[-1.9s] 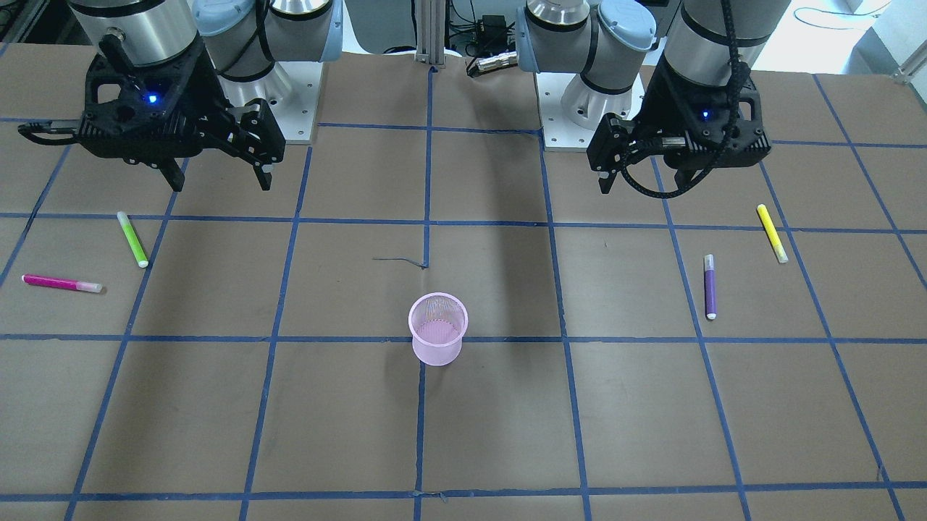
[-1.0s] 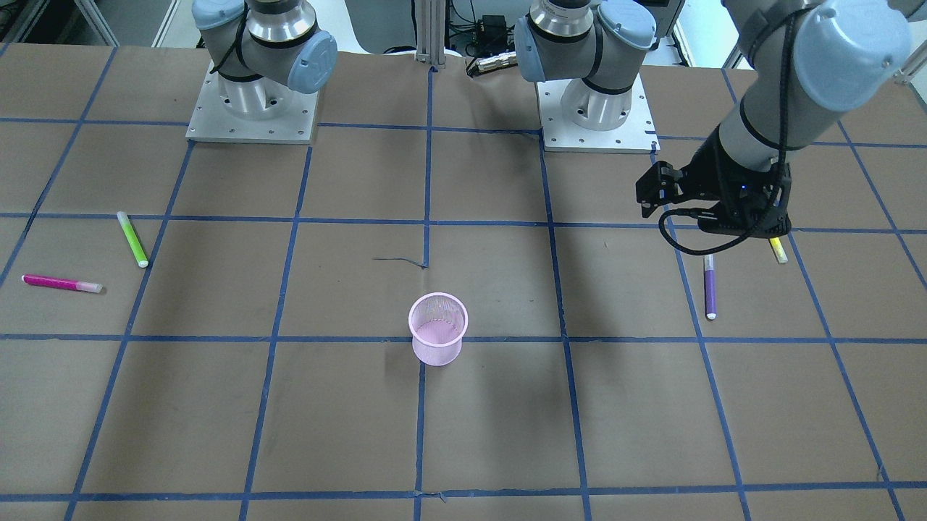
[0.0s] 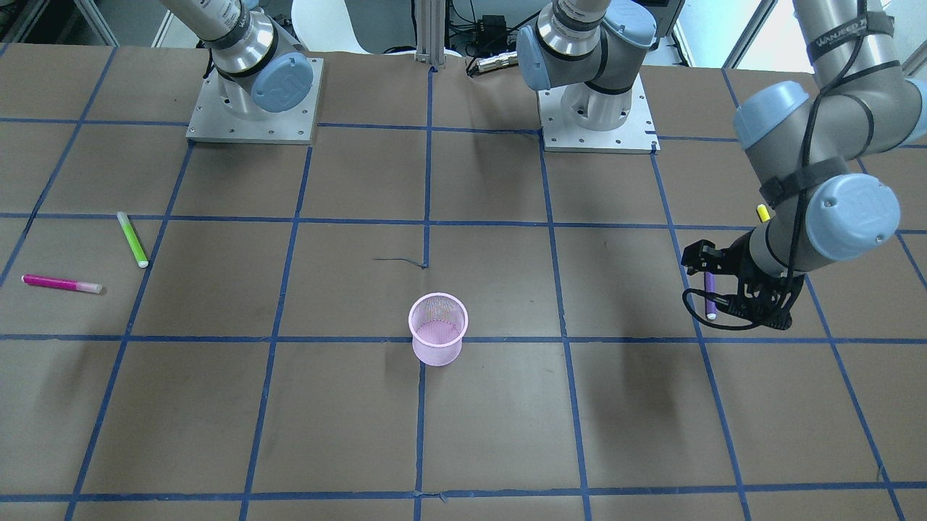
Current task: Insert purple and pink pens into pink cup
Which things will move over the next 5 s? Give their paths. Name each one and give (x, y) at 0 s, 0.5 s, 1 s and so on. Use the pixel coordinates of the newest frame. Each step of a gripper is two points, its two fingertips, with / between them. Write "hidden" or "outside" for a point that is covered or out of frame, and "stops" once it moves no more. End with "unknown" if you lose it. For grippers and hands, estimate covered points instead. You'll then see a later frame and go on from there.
robot's left gripper: (746, 293)/(693, 275) (751, 305)/(702, 286) (744, 310)/(696, 299) (739, 315)/(692, 306) (733, 315)/(688, 307) (732, 314)/(689, 306) (723, 312)/(696, 307) (720, 312)/(699, 308) (716, 311)/(702, 309) (714, 312)/(705, 310) (721, 312)/(711, 311)
robot's right gripper: outside (13, 257)/outside (43, 252)/(19, 296) (48, 259)/(31, 295) (50, 268)/(40, 291) (49, 272)/(41, 289) stops

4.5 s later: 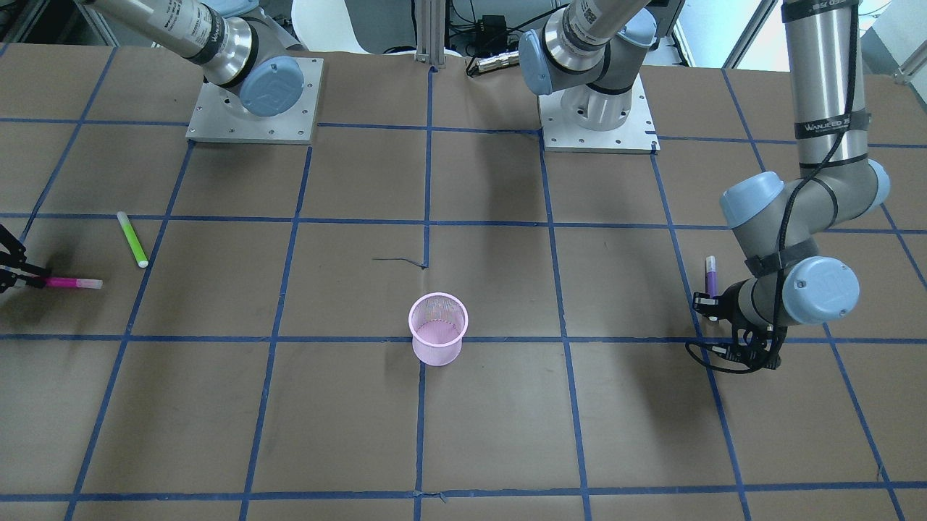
pink pen: (62, 282) (59, 279) (55, 276) (77, 275) (179, 279) (280, 283) (356, 292) (405, 306) (418, 308) (427, 308) (432, 327)
purple pen: (711, 288) (713, 288) (714, 288) (714, 289) (706, 291) (699, 293) (692, 294) (686, 295) (686, 294) (686, 291) (653, 316)
robot's left gripper: (715, 312)/(706, 311) (721, 312)/(711, 311) (720, 313)/(711, 311) (720, 313)/(710, 311) (717, 314)/(708, 312) (706, 320)/(696, 318) (695, 321)/(685, 319) (688, 321)/(678, 319) (692, 317)/(682, 315) (692, 316)/(682, 313) (675, 337)/(665, 334)
robot's right gripper: (48, 274)/(44, 283) (48, 274)/(45, 283) (48, 273)/(44, 281) (29, 260)/(24, 269) (119, 239)/(113, 250) (268, 247)/(259, 257) (377, 285)/(369, 293) (399, 283)/(391, 291) (416, 270)/(408, 278) (424, 271)/(407, 288) (377, 262)/(315, 297)

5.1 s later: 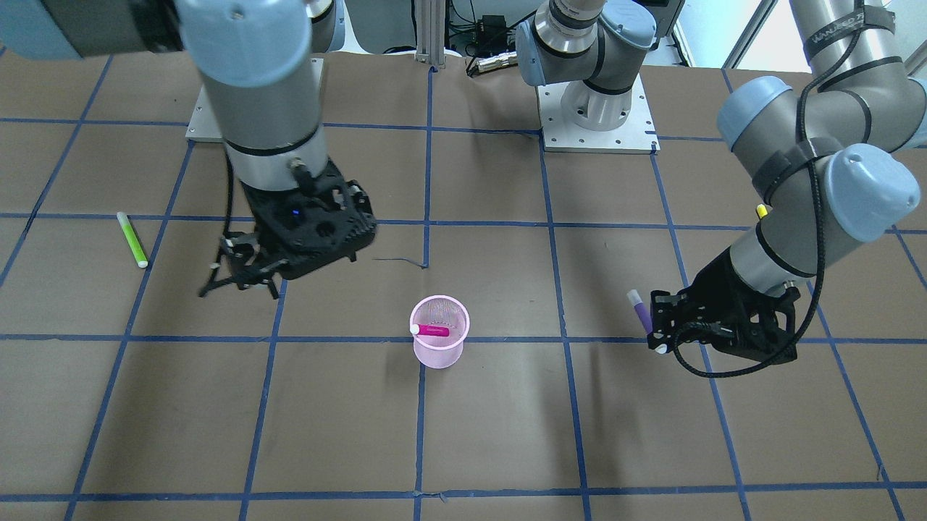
purple pen: (646, 321) (565, 339) (488, 354) (466, 339) (469, 337) (471, 334) (466, 329) (460, 327) (454, 328) (450, 329) (447, 331)
robot's left gripper: (664, 344)/(653, 341) (577, 365)/(565, 364) (513, 375)/(502, 376) (488, 359)/(478, 360) (492, 355)/(482, 356) (492, 355)/(481, 355) (484, 346)/(473, 347) (478, 348)/(466, 348) (472, 342)/(460, 341) (467, 342)/(456, 342) (479, 340)/(443, 340)
robot's right gripper: (351, 258)/(283, 291) (260, 222)/(179, 237) (239, 203)/(159, 204) (240, 202)/(159, 203) (238, 203)/(157, 204) (237, 201)/(156, 202) (239, 198)/(158, 198) (247, 195)/(167, 196) (251, 191)/(173, 188) stops

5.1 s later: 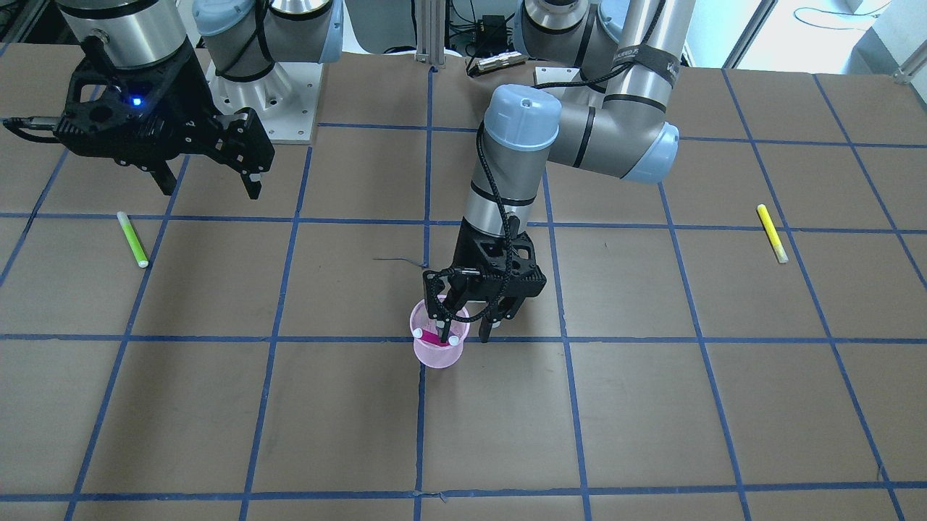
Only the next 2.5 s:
robot's left gripper: (483, 338)/(439, 339) (522, 332)/(460, 335) (614, 263)/(548, 266) (654, 185)/(586, 184) (662, 195)/(591, 192) (668, 204)/(594, 197)

